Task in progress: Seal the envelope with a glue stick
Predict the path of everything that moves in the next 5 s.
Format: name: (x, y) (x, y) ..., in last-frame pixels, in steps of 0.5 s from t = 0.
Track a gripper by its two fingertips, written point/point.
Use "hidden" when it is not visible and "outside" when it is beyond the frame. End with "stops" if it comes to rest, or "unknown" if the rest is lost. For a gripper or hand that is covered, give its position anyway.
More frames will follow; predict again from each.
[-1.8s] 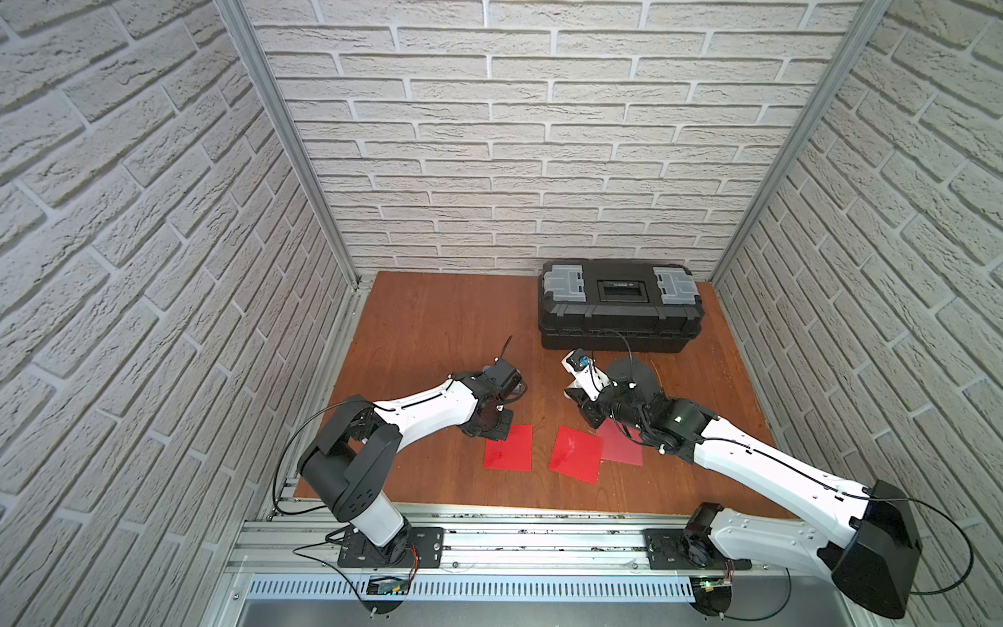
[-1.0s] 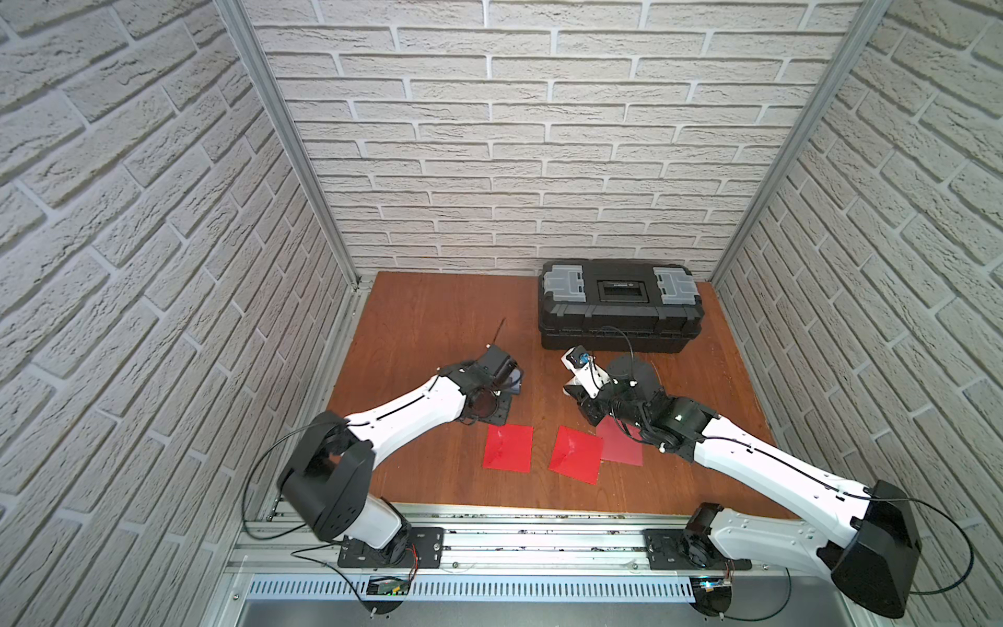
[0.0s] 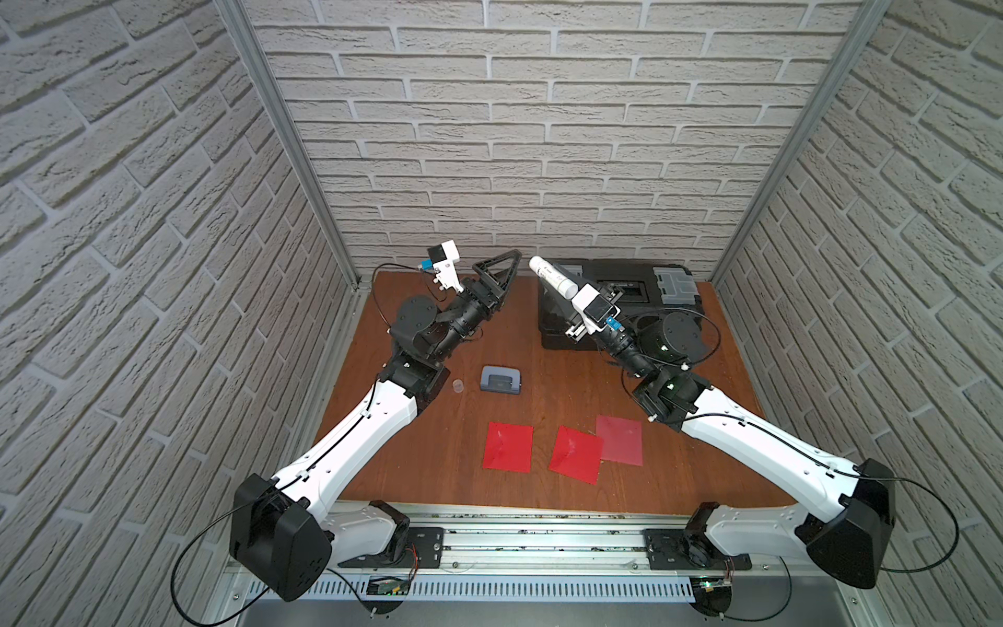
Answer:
white glue stick: (552, 276) (547, 273) (543, 270) (539, 268) (536, 267) (534, 262) (534, 257) (531, 258) (530, 256) (527, 253) (524, 250)
robot's left gripper: (514, 269)/(519, 253) (541, 247)/(539, 237) (540, 240)/(538, 236) (531, 243)/(530, 240) (532, 244)/(530, 239) (542, 251)/(539, 245) (545, 252)/(545, 249) (540, 252)/(543, 252) (541, 250)/(544, 255) (539, 247)/(542, 252) (536, 242)/(538, 247)
robot's right gripper: (546, 279)/(555, 269) (539, 267)/(548, 257) (539, 265)/(549, 255) (540, 289)/(557, 270) (546, 285)/(554, 276) (540, 281)/(549, 272) (542, 275)/(550, 267) (549, 288)/(561, 276) (541, 286)/(537, 282) stops

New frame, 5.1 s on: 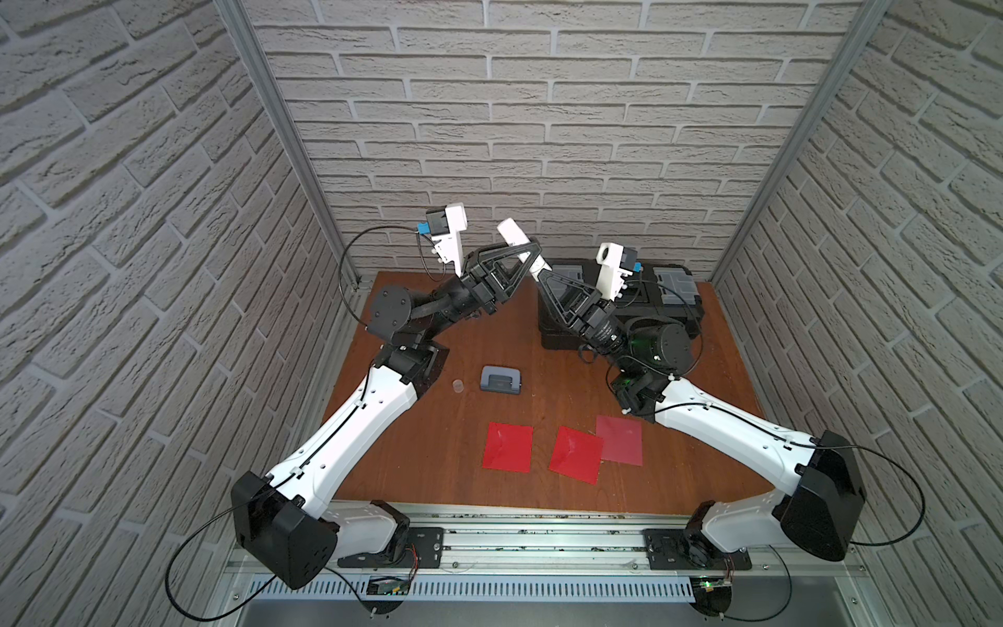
robot's right gripper: (543, 280)/(538, 278) (537, 273)/(543, 266) (536, 279)/(551, 264) (563, 284)/(565, 273) (546, 276)/(540, 279) (549, 271)/(542, 273) (550, 268)/(545, 270) (551, 277)/(554, 273) (549, 287)/(561, 271) (561, 291)/(568, 276) (557, 279)/(556, 278)

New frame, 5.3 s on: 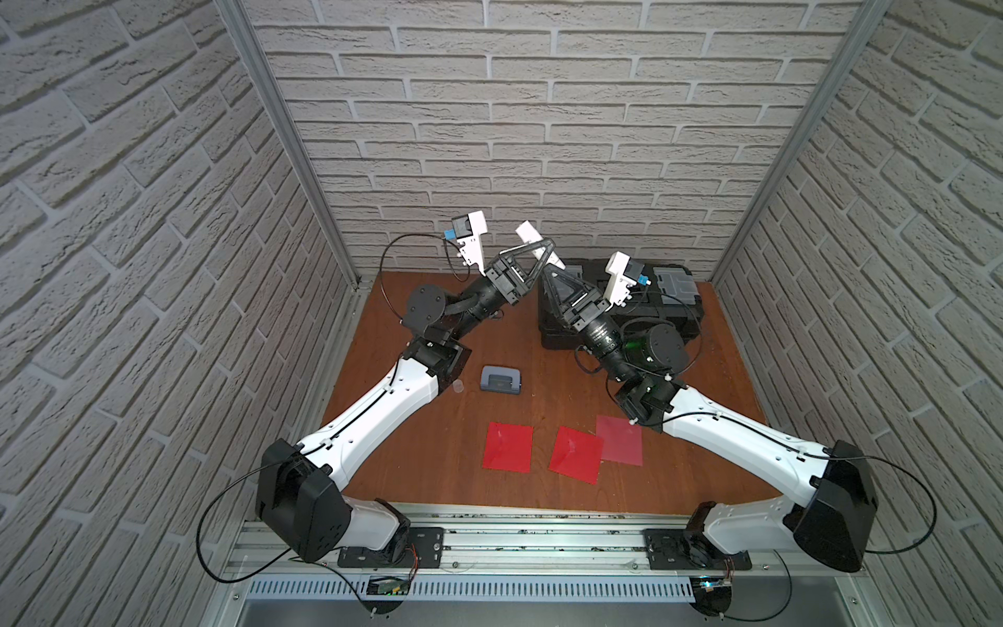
white glue stick: (541, 246) (536, 246) (541, 251) (572, 273) (569, 288) (570, 290) (571, 291) (572, 291) (572, 289) (572, 288) (565, 283)
robot's left gripper: (552, 243)/(554, 244) (550, 241)/(551, 242) (535, 251)/(542, 251) (483, 304)/(502, 301) (447, 374)/(468, 373) (447, 383)/(464, 382) (451, 383)/(465, 383) (452, 385)/(464, 385) (454, 386)/(464, 386) (460, 368)/(469, 368) (479, 311)/(488, 310)
robot's right gripper: (549, 270)/(545, 271) (550, 261)/(547, 262) (556, 265)/(555, 266) (580, 282)/(584, 282) (576, 295)/(582, 295) stops

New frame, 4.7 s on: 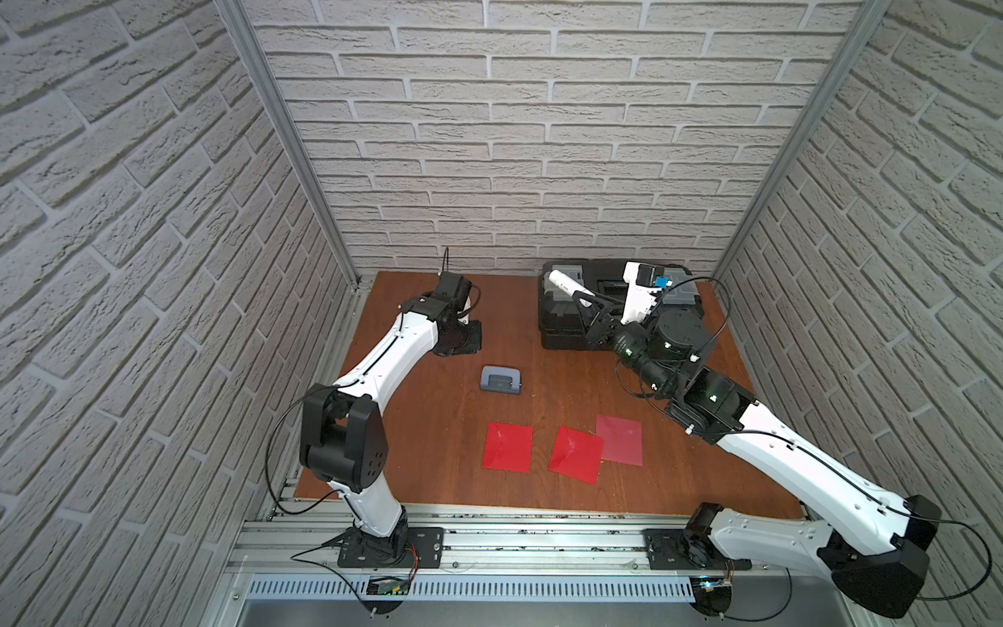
white glue stick: (572, 287) (560, 280) (562, 279) (564, 281) (564, 279) (567, 287) (571, 305) (571, 333) (570, 340) (564, 345) (554, 373)
small translucent cap: hidden (498, 276) (506, 272) (519, 274) (525, 282) (524, 280) (528, 293) (535, 325) (536, 335) (533, 341) (531, 369)
robot's left gripper: (467, 347)/(476, 346) (489, 288)/(497, 288) (504, 266)/(509, 270) (517, 273)/(518, 280) (524, 280)/(524, 288) (523, 278)/(523, 287) (527, 289)/(526, 299) (536, 323)/(534, 335) (540, 333)/(538, 345) (539, 332)/(538, 343) (485, 301)/(494, 326)
robot's right gripper: (578, 294)/(584, 294) (569, 291)/(575, 288) (573, 292)/(576, 285) (582, 303)/(584, 293) (580, 304)/(583, 295) (584, 310)/(587, 300) (584, 330)/(587, 319) (593, 357)/(594, 344) (585, 362)/(585, 349) (584, 360)/(585, 347) (575, 378)/(579, 369)

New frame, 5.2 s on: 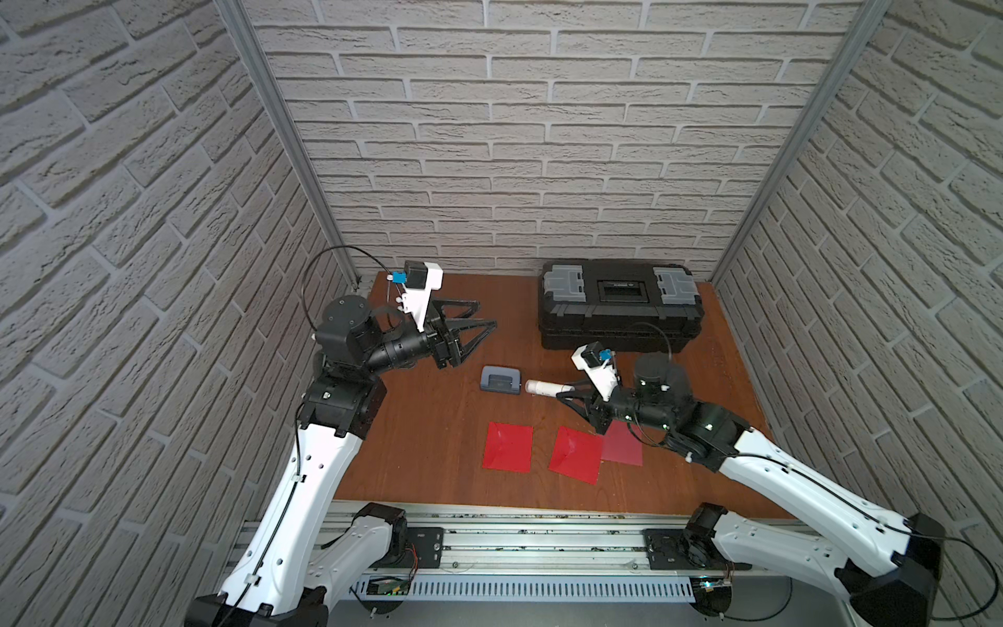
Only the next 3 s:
white glue stick: (550, 389) (539, 411) stops
small translucent cap: (531, 386) (525, 411) stops
robot's left gripper: (478, 305)/(492, 322) (465, 327)/(485, 332) (449, 338)/(473, 338) (389, 370)/(428, 362) (374, 375)/(412, 371) (376, 368)/(413, 363) (379, 364)/(415, 360)
robot's right gripper: (557, 395)/(562, 388) (541, 411)/(545, 408) (545, 407)/(555, 400) (593, 368)/(627, 361) (646, 376)/(683, 378) (631, 365)/(666, 363) (631, 363)/(665, 360)

